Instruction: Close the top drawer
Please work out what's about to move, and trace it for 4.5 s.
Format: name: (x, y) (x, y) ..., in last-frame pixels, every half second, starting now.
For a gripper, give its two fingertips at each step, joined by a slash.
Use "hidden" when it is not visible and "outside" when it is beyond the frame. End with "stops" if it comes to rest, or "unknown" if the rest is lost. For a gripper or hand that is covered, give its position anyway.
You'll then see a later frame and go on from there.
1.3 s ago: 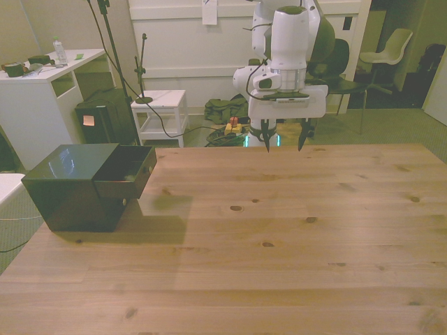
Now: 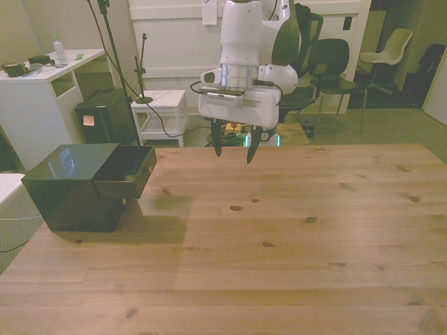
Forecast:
black top drawer: (113, 172) (113, 172) (113, 172) (113, 172) (113, 172) (112, 171) (109, 170) (98, 170) (87, 169) (80, 169)
gripper: (221, 153)/(248, 160) (192, 164)/(212, 175) (166, 165)/(177, 178) (166, 166)/(176, 180) (168, 169)/(174, 178) (167, 171)/(169, 175) (157, 168)/(157, 168) (144, 165)/(144, 165) (128, 165)/(128, 165) (122, 162)/(122, 162)

